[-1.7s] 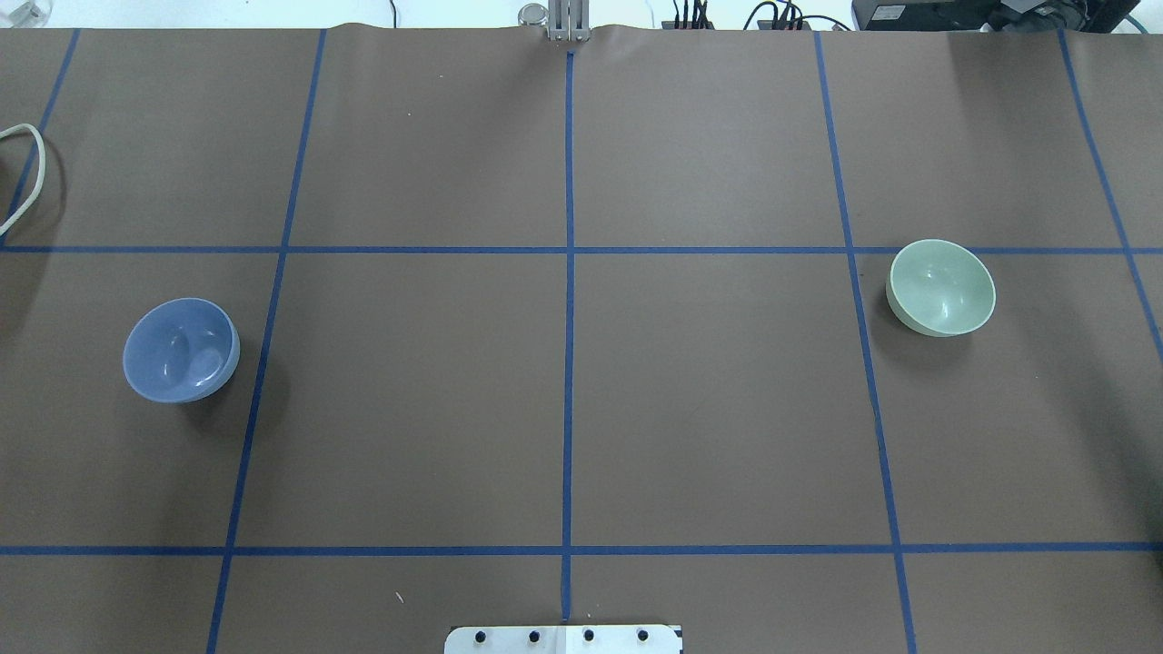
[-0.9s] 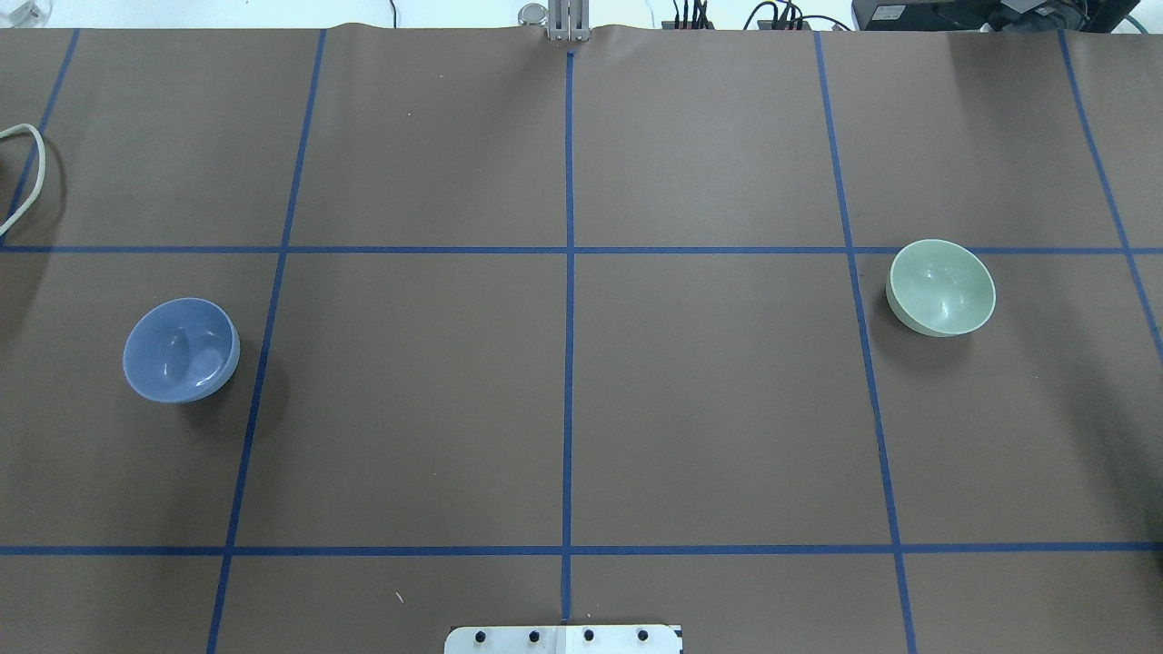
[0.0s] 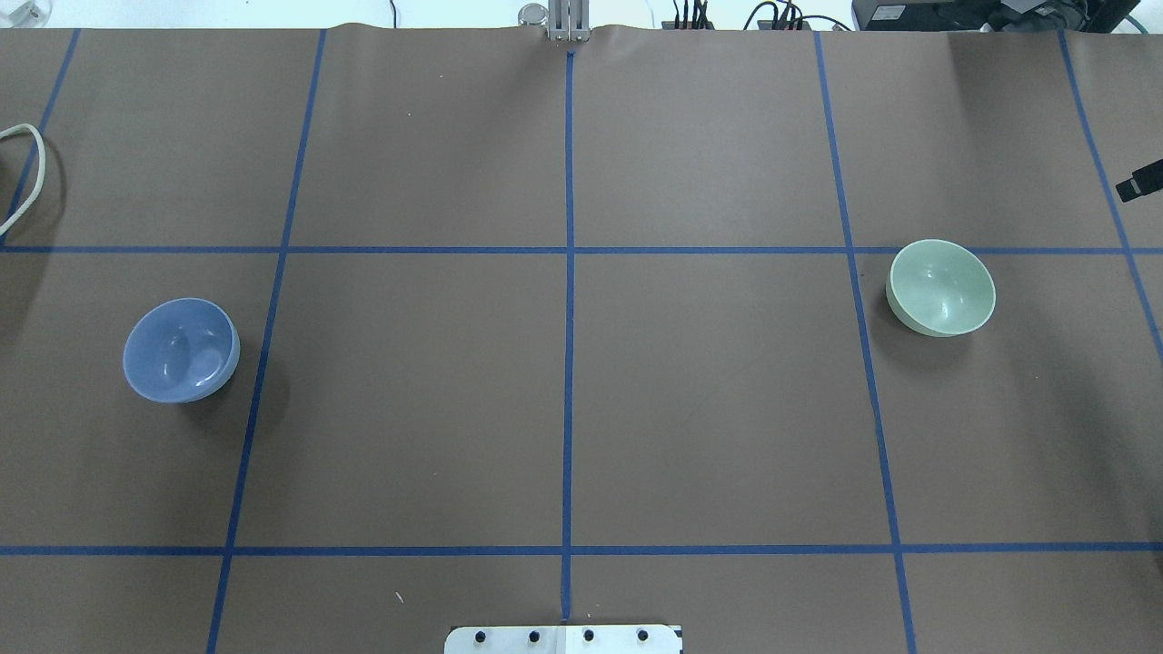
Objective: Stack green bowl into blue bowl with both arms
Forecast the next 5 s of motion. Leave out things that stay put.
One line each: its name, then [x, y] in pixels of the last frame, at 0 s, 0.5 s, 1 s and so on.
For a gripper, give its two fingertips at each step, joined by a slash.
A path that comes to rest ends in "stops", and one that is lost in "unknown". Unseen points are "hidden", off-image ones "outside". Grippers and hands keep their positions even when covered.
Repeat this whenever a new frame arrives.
blue bowl: [182, 351] [182, 351] [182, 351] [182, 351] [183, 351] [223, 321] [295, 294] [410, 308] [525, 321] [561, 330] [566, 338]
robot's left gripper: outside outside [16, 275]/[80, 290] [89, 318]/[145, 334] [125, 326]/[167, 340] [163, 324]/[166, 325] [250, 275]/[253, 275] [403, 290]/[406, 290] [497, 318]/[500, 318] [515, 338]/[518, 338] [513, 334]/[528, 334]
robot's right gripper: [1124, 193]/outside [1044, 177]/[1107, 156] [1005, 191]/[1066, 172] [1002, 194]/[1063, 174] [1002, 193]/[1063, 174] [1004, 192]/[1065, 172] [1002, 193]/[1063, 173] stops

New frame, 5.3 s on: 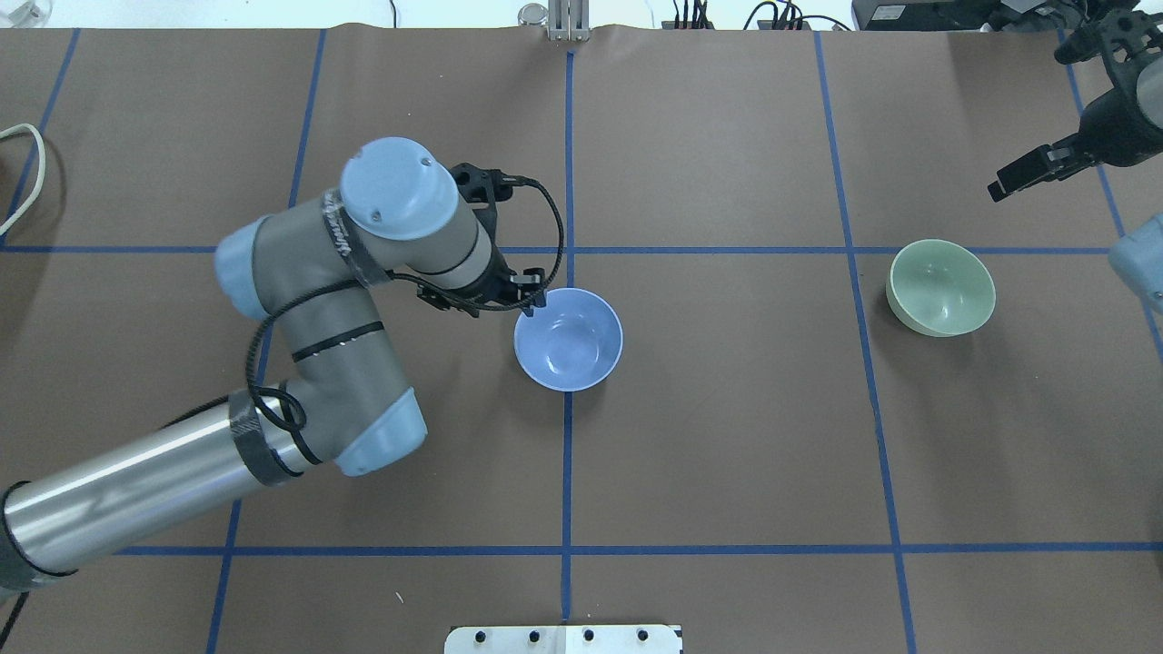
green bowl: [941, 289] [941, 289] [941, 289] [941, 289] [941, 289] [932, 288] [890, 271] [788, 223] [653, 247] [558, 309] [558, 320]
robot's left gripper: [481, 311]/[526, 310] [304, 227]/[371, 229] [33, 165]/[97, 181] outside outside outside outside outside outside stops
robot's right gripper: [994, 194]/[1055, 174] [994, 209]/[1052, 188] [975, 245]/[1029, 221] [968, 271]/[1022, 246] [960, 284]/[1006, 260] [961, 282]/[973, 276] [927, 261]/[930, 259] [823, 223]/[826, 223] [691, 256]/[694, 256] [608, 316]/[612, 316] [605, 328]/[609, 328]

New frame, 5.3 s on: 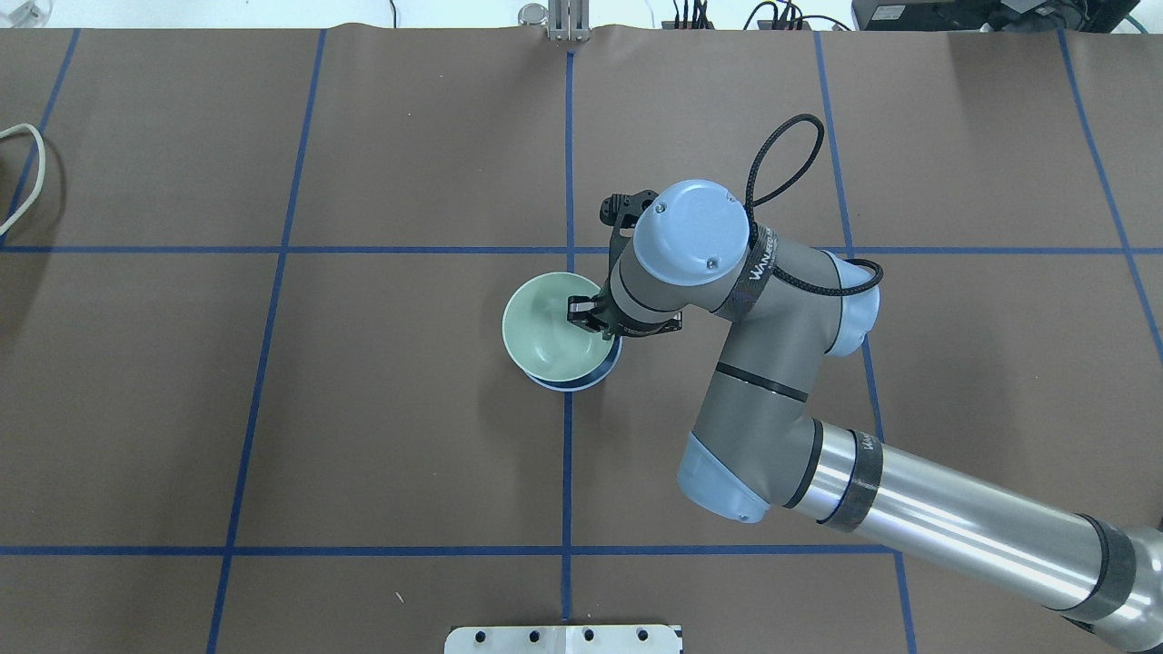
robot's right gripper: [609, 331]/[612, 331] [612, 334]/[615, 334] [603, 329]/[630, 330] [599, 270]/[668, 277] [761, 153]/[829, 151] [988, 124]/[1056, 114] outside outside outside stops

